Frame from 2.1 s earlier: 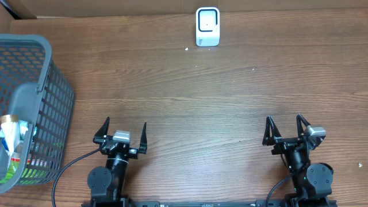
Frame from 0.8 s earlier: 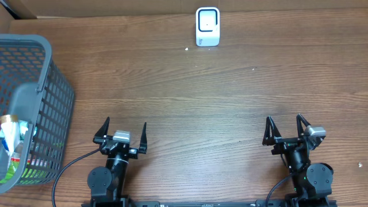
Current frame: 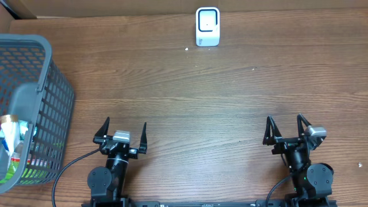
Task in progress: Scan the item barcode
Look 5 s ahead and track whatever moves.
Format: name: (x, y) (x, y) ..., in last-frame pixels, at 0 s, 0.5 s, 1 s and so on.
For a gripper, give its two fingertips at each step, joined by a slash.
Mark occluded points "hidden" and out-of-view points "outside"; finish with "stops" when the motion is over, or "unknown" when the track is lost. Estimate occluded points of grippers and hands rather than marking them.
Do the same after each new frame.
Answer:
white tube with gold cap: (10, 135) (10, 135) (10, 135) (10, 135) (10, 135) (10, 135) (10, 135) (10, 134) (11, 133) (9, 123) (15, 85)
green snack bag: (22, 164) (22, 164) (22, 164) (22, 164) (22, 164) (22, 164) (22, 164) (22, 164) (23, 163) (34, 151) (41, 128)
dark blue snack packet: (5, 141) (5, 141) (5, 141) (5, 141) (5, 141) hidden hidden hidden hidden hidden (24, 151)
robot's left gripper: (110, 118)/(142, 123) (110, 118)/(141, 122) (104, 116)/(137, 119) (83, 61)/(121, 64) (50, 46)/(89, 42) outside/(2, 93) (8, 152)/(28, 128) (2, 148)/(24, 133) (15, 145)/(22, 142) (19, 139)/(19, 139) outside
robot's right gripper: (270, 117)/(298, 115) (271, 116)/(300, 115) (279, 108)/(309, 107) (264, 65)/(296, 65) (258, 54)/(288, 54) (253, 58)/(283, 57) (251, 60)/(280, 58) (248, 61)/(276, 61) stops

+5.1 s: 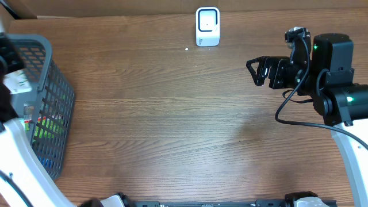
white tube with gold cap: (16, 79) (140, 115) (168, 128) (164, 130) (170, 128) (177, 112) (178, 108) stops
robot's left gripper: outside (145, 61)/(145, 61) (171, 77)/(180, 76) (152, 114)/(177, 109) (161, 128)/(177, 124) (176, 104)/(176, 104) (153, 75)/(182, 72) (61, 52)/(97, 38) outside/(24, 90) outside/(3, 104) (20, 139)/(39, 113)
robot's right gripper: (248, 64)/(275, 64) (248, 65)/(275, 64) (248, 67)/(275, 67) (248, 70)/(275, 71) (248, 74)/(275, 75) stops

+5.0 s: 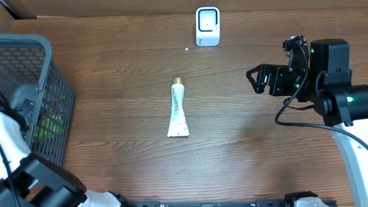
green snack bag: (43, 122) (45, 120) (45, 122) (45, 123) (45, 123) (45, 122) (39, 115) (15, 88) (27, 74) (92, 60) (134, 69)
robot's left gripper: (20, 139)/(39, 113) (43, 135)/(53, 124) (36, 123)/(36, 123) outside/(8, 87) (22, 129)/(46, 109) (43, 132)/(53, 123) (40, 124)/(41, 123) (0, 90)/(0, 89) (11, 72)/(11, 72) (91, 64)/(92, 64) (137, 71)/(137, 71)

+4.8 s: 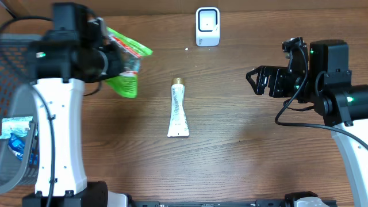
green snack bag: (122, 62) (151, 79) (150, 99) (149, 105) stops
dark blue snack packet: (24, 151) (24, 151) (24, 151) hidden (24, 151) hidden hidden hidden (43, 147) (43, 148) (44, 150)
light teal packet: (18, 126) (18, 126) (18, 126) hidden (18, 126) hidden hidden hidden (36, 121) stops
gray plastic basket: (28, 110) (28, 110) (28, 110) (28, 110) (28, 110) (30, 110) (34, 109) (38, 108) (40, 108) stops
robot's left gripper: (120, 66)/(120, 66) (145, 81)/(145, 81) (138, 102)/(158, 94) (95, 56)/(129, 43) outside/(21, 78) (5, 124)/(30, 98) (30, 137)/(51, 114) (27, 129)/(46, 105) (14, 122)/(33, 96) (26, 135)/(46, 110) (37, 154)/(51, 130)

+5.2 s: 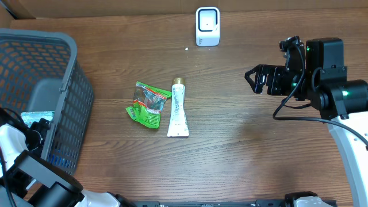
dark blue snack packet: (45, 151) (45, 151) (45, 149) (37, 134) (29, 83) (116, 70) (158, 77) (183, 88) (202, 97) stops
robot's left gripper: (43, 156)/(56, 132) (45, 157)/(58, 134) (49, 157)/(56, 145) (47, 138)/(47, 138) (19, 85)/(19, 85) (126, 75)/(126, 75) (200, 88)/(200, 88) (195, 86)/(214, 84) (120, 40)/(144, 34) (43, 69)/(64, 54) (3, 88)/(25, 70)

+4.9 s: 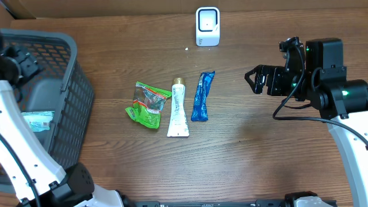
light teal packet: (36, 121) (36, 121) (36, 121) (36, 121) hidden hidden (10, 59) hidden hidden (237, 94) (237, 94)
robot's left gripper: (11, 84)/(33, 66) (11, 106)/(33, 88) (27, 122)/(45, 99) (35, 128)/(51, 104) (47, 125)/(53, 117) (47, 118)/(47, 118) (39, 56)/(39, 56) (171, 51)/(172, 51) (239, 91)/(239, 91) (229, 93)/(248, 100) (211, 80)/(230, 85)
robot's right gripper: (246, 76)/(273, 78) (246, 76)/(273, 78) (246, 77)/(273, 78) (246, 77)/(272, 79) (246, 78)/(272, 80) (246, 78)/(272, 80) (246, 74)/(272, 76) (298, 55)/(321, 68) (308, 60)/(330, 77) stops

